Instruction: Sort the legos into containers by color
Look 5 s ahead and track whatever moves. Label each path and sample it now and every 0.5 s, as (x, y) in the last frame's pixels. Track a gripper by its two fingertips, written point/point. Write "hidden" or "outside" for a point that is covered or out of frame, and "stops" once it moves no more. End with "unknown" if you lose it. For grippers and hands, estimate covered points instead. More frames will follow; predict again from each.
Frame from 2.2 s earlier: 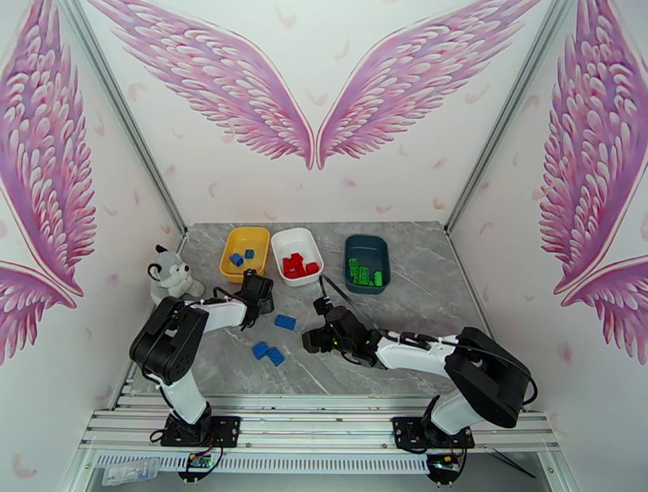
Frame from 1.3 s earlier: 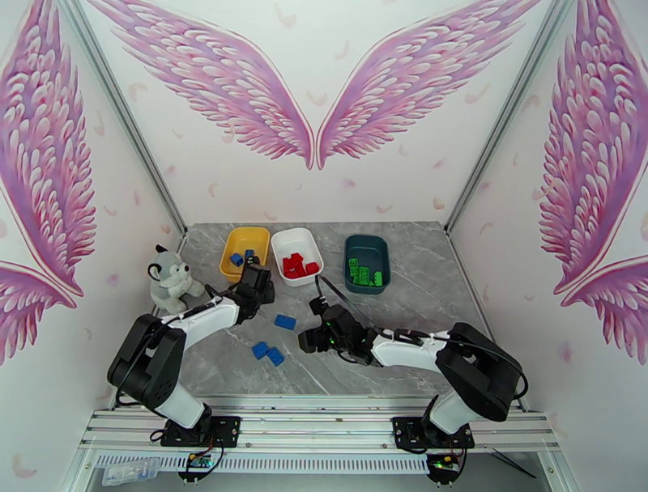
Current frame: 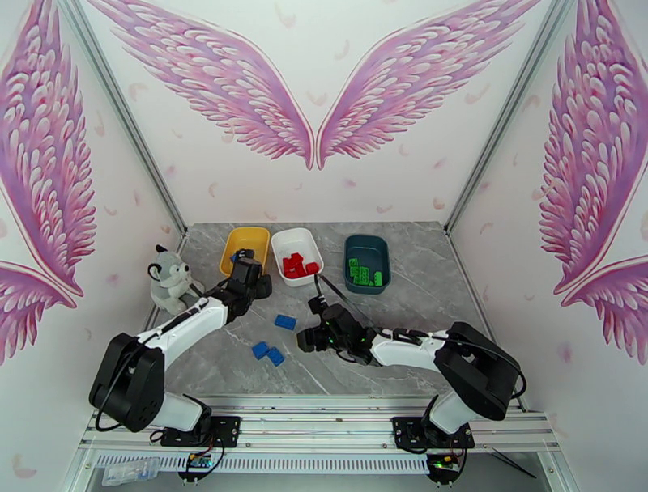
small blue lego brick: (260, 350) (260, 350) hidden hidden hidden hidden hidden (241, 272) stops
small blue lego brick: (275, 356) (275, 356) (275, 356) (275, 359) (274, 359) (274, 359) (274, 359) (274, 359) hidden hidden (266, 310)
left gripper: (242, 285)/(264, 291) (246, 320)/(266, 328) (252, 342)/(270, 351) (256, 347)/(269, 355) (251, 326)/(263, 332) (239, 272)/(251, 276) (233, 262)/(251, 266) (220, 280)/(242, 285) (205, 277)/(227, 281) stops
right gripper: (299, 345)/(310, 329) (301, 345)/(312, 329) (306, 348)/(316, 332) (308, 350)/(318, 334) (306, 350)/(316, 334) (299, 349)/(309, 333) (293, 354)/(303, 338) (275, 366)/(284, 349) (270, 368)/(280, 354) (270, 356)/(278, 346) (263, 315)/(270, 305)

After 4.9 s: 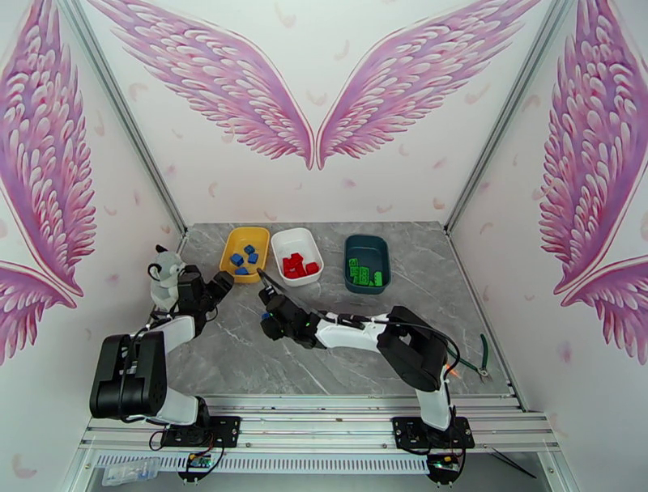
small blue lego brick: (267, 319) (259, 275) (256, 264) (256, 263) (256, 263) (256, 263) (256, 263) (256, 263) (256, 263) (256, 263) hidden
left gripper: (205, 277)/(228, 282) (206, 278)/(230, 283) (209, 280)/(233, 285) (239, 292)/(262, 299) (275, 316)/(298, 321) (276, 320)/(295, 325) (277, 321)/(293, 326) (276, 323)/(292, 328) (263, 304)/(279, 309) (248, 270)/(264, 275) (235, 255)/(257, 258)
right gripper: (264, 324)/(272, 314) (257, 281)/(262, 270) (253, 272)/(259, 258) (276, 282)/(285, 265) (315, 320)/(327, 303) (326, 335)/(339, 317) (326, 335)/(338, 317) (324, 336)/(335, 318) (303, 333)/(317, 316) (301, 327)/(319, 310) (311, 317)/(336, 304)

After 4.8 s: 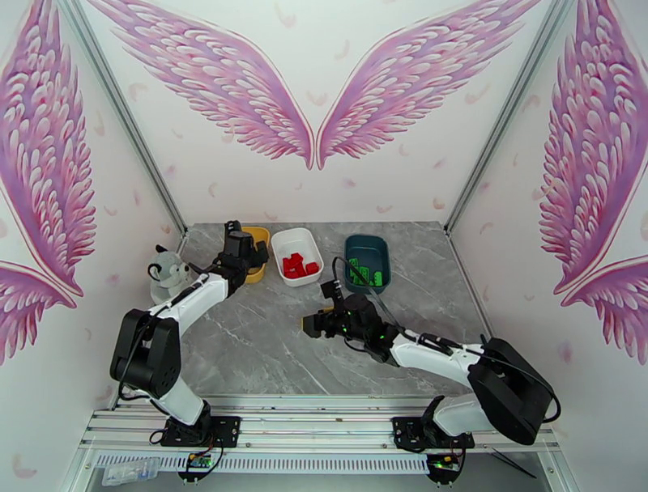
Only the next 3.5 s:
left gripper: (242, 257)/(258, 261) (225, 252)/(254, 252) (201, 262)/(238, 258) (186, 272)/(227, 266) (184, 285)/(224, 277) (185, 293)/(225, 285) (188, 292)/(227, 285) (185, 289)/(224, 280)
right gripper: (303, 325)/(324, 309) (324, 306)/(353, 297) (339, 283)/(376, 278) (355, 272)/(395, 271) (373, 280)/(412, 279) (384, 287)/(423, 287) (385, 287)/(424, 288) (388, 282)/(426, 284)

